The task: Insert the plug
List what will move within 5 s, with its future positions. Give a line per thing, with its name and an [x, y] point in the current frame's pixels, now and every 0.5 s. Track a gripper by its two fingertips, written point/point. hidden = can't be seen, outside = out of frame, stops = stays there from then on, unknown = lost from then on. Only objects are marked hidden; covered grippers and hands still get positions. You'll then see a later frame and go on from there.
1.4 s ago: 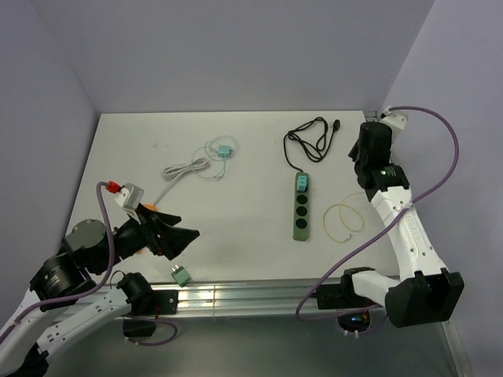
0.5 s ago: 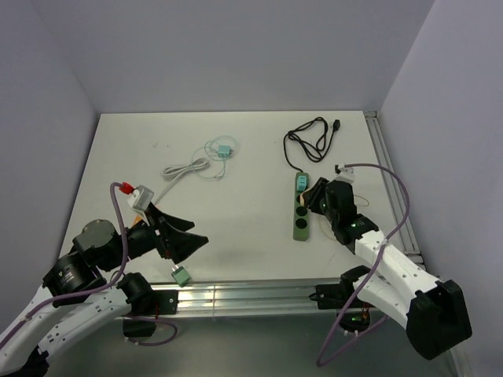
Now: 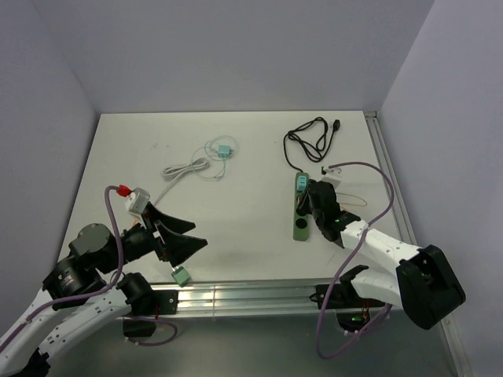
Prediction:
robot's right gripper: [301, 195]/[308, 197] [301, 192]/[309, 194] [299, 189]/[307, 190] [298, 189]/[306, 191] [299, 191]/[307, 192] [295, 192]/[302, 194] [294, 197]/[301, 199] [291, 202]/[299, 205] [293, 199]/[301, 202] stops

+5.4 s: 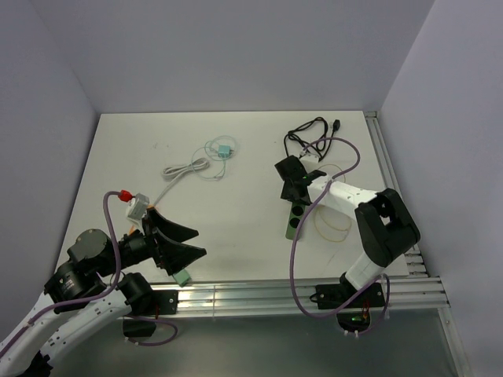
robot's left gripper: [197, 232]/[206, 248] [198, 231]/[207, 248] [198, 232]/[207, 248] [198, 232]/[207, 248] [200, 232]/[209, 248] [202, 233]/[211, 248] [205, 233]/[215, 246] [209, 233]/[220, 244] [220, 234]/[236, 239] [245, 234]/[266, 244] [278, 223]/[301, 236]
robot's right gripper: [289, 196]/[302, 199] [290, 198]/[304, 201] [292, 191]/[304, 194] [297, 191]/[304, 193] [297, 192]/[304, 195] [295, 194]/[303, 196] [294, 193]/[302, 196] [294, 192]/[301, 195] [279, 204]/[301, 211] [294, 201]/[319, 211] [302, 197]/[326, 207]

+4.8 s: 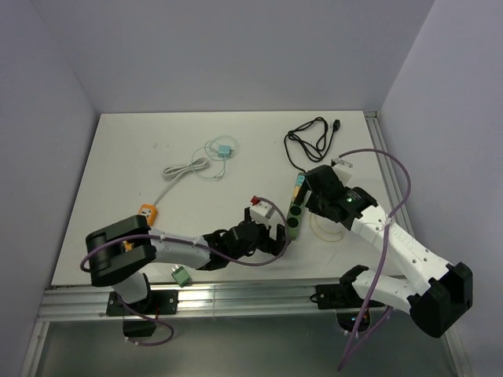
green power strip: [296, 206] [296, 206] [296, 205] [291, 206] [285, 207] [282, 207] stops
yellow charger plug: [297, 193] [297, 193] [298, 193] [293, 194] [286, 194] [283, 196] stops
robot's left gripper: [269, 226]/[290, 239] [275, 224]/[297, 235] [286, 226]/[297, 231] [275, 228]/[287, 233] [270, 229]/[282, 232] [270, 229]/[282, 232] [270, 228]/[282, 232] [270, 228]/[282, 232] [270, 229]/[282, 232] [268, 228]/[280, 232] [263, 226]/[275, 230]
robot's right gripper: [301, 199]/[325, 209] [307, 194]/[331, 206] [308, 195]/[332, 206] [301, 198]/[324, 208] [287, 196]/[308, 205] [279, 188]/[299, 196] [276, 197]/[294, 201] [279, 197]/[291, 199] [280, 196]/[288, 198] [279, 198]/[287, 199] [277, 199]/[284, 201]

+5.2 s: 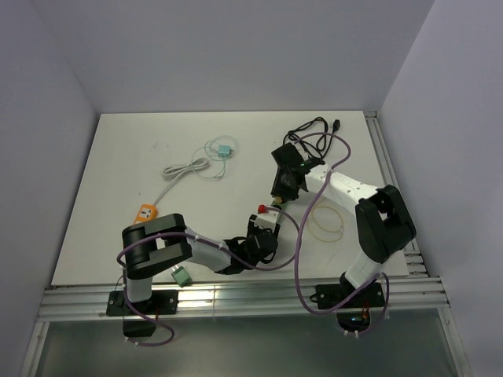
robot's left gripper: [261, 225]/[274, 230] [262, 225]/[274, 230] [262, 225]/[274, 229] [247, 221]/[272, 228] [245, 228]/[269, 239] [215, 206]/[241, 206] [197, 188]/[223, 181] [217, 163]/[234, 161] [210, 138]/[232, 133] [214, 150]/[216, 149] [210, 145]/[210, 145]
robot's right gripper: [276, 199]/[283, 201] [275, 199]/[283, 202] [273, 195]/[288, 200] [270, 196]/[292, 202] [265, 204]/[288, 210] [254, 217]/[272, 222] [250, 225]/[264, 233] [261, 222]/[267, 222] [267, 212]/[280, 214] [275, 206]/[293, 210] [273, 203]/[294, 207]

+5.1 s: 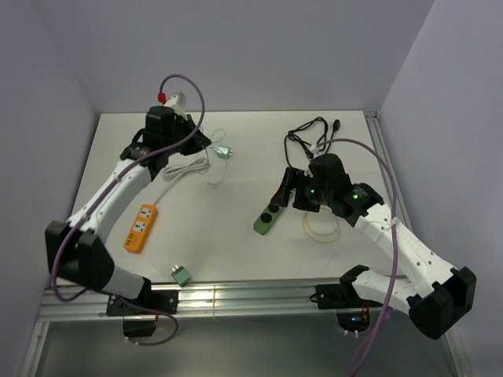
teal charger plug: [223, 152] [223, 161] [226, 175] [226, 179] [225, 180] [225, 180] [224, 178] [225, 177] [231, 190] [236, 220] [237, 236]
robot's left gripper: [210, 142]/[210, 142] [203, 185]/[203, 185] [197, 206]/[197, 206] [199, 215]/[199, 215] [200, 217]/[200, 217] [200, 218]/[201, 218] [197, 219]/[203, 219] [190, 216]/[203, 219] [182, 214]/[195, 215] [203, 222]/[214, 217] [225, 236]/[236, 233]
robot's right gripper: [272, 200]/[292, 204] [245, 184]/[265, 188] [212, 165]/[231, 177] [217, 171]/[233, 184] [218, 174]/[232, 186] [218, 173]/[231, 185] [217, 174]/[227, 182] [217, 172]/[229, 176] [229, 201]/[240, 198] [240, 235]/[247, 225] [234, 246]/[240, 235]

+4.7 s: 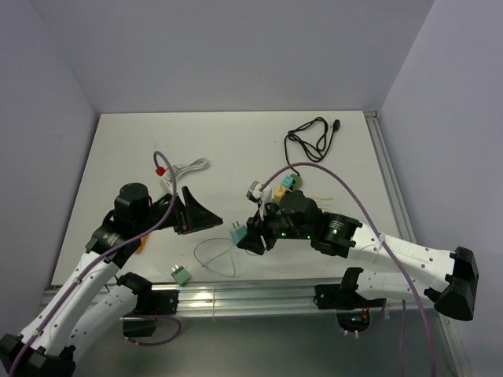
teal charger plug: [238, 234] [237, 239] [238, 236] [239, 227] [235, 206] [236, 206] [237, 209] [243, 207] [271, 208] [275, 209] [275, 205]
robot's left gripper: [212, 224]/[222, 221] [228, 237]/[237, 234] [236, 240]/[239, 239] [237, 229]/[239, 228] [234, 206]/[234, 205] [234, 206]/[233, 204] [237, 210]/[236, 208] [238, 212]/[237, 208] [214, 211]/[227, 204] [218, 222]/[233, 216] [212, 219]/[227, 214]
robot's right gripper: [237, 243]/[244, 232] [234, 248]/[240, 236] [236, 248]/[242, 236] [245, 234]/[256, 224] [249, 227]/[254, 226] [245, 211]/[247, 212] [240, 207]/[243, 208] [245, 205]/[247, 206] [272, 201]/[279, 205] stops

